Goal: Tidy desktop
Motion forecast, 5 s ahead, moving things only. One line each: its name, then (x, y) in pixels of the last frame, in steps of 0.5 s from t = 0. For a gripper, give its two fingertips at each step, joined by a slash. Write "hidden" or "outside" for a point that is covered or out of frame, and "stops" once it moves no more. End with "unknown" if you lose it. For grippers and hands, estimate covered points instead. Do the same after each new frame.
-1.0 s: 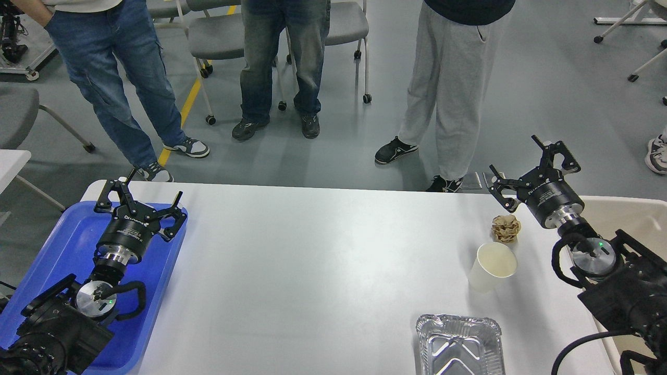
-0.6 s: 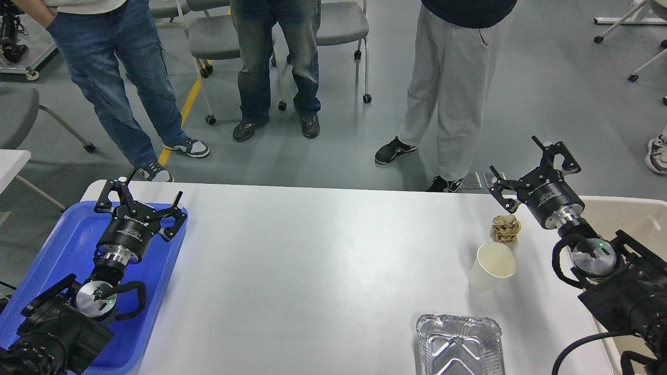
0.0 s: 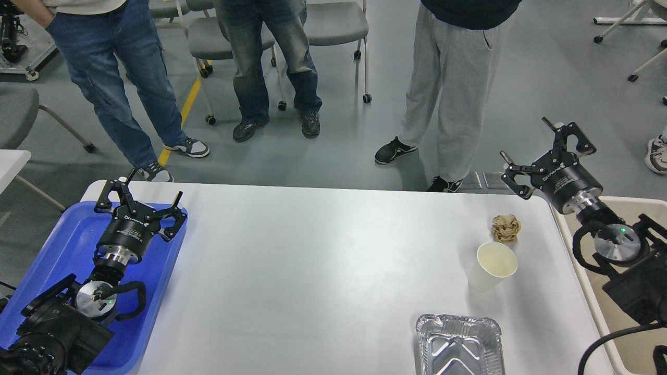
white paper cup: (492, 267) (492, 267) (492, 267) (492, 267) (492, 267) (492, 267) (492, 265) (494, 262) (508, 239) (539, 186) (601, 143)
robot's right gripper: (549, 120)/(509, 150) (570, 81)/(539, 124) (568, 97)/(568, 139) (540, 171)/(570, 192) (503, 213)/(536, 224) (488, 238)/(522, 247) (487, 251)/(507, 257) (500, 254)/(500, 254) (512, 243)/(512, 243) (554, 179)/(554, 179) (621, 122)/(621, 122)

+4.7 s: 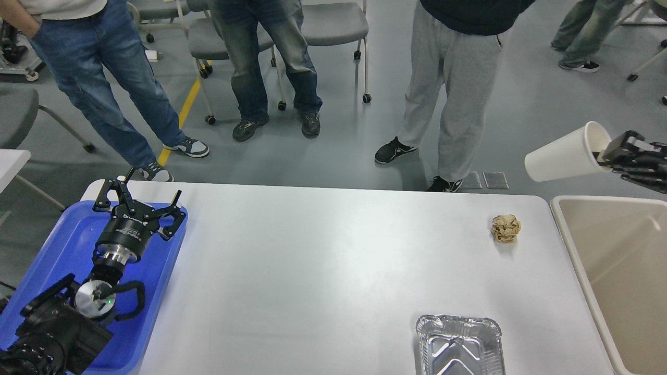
white paper cup: (568, 153) (624, 136) (665, 123) hidden hidden (654, 287) (631, 310) hidden hidden hidden hidden
robot's right gripper: (583, 148)/(583, 148) outside outside outside outside outside outside/(660, 329) outside/(645, 311) (632, 205)/(596, 233) (582, 123)/(537, 147) (523, 111)/(479, 134)

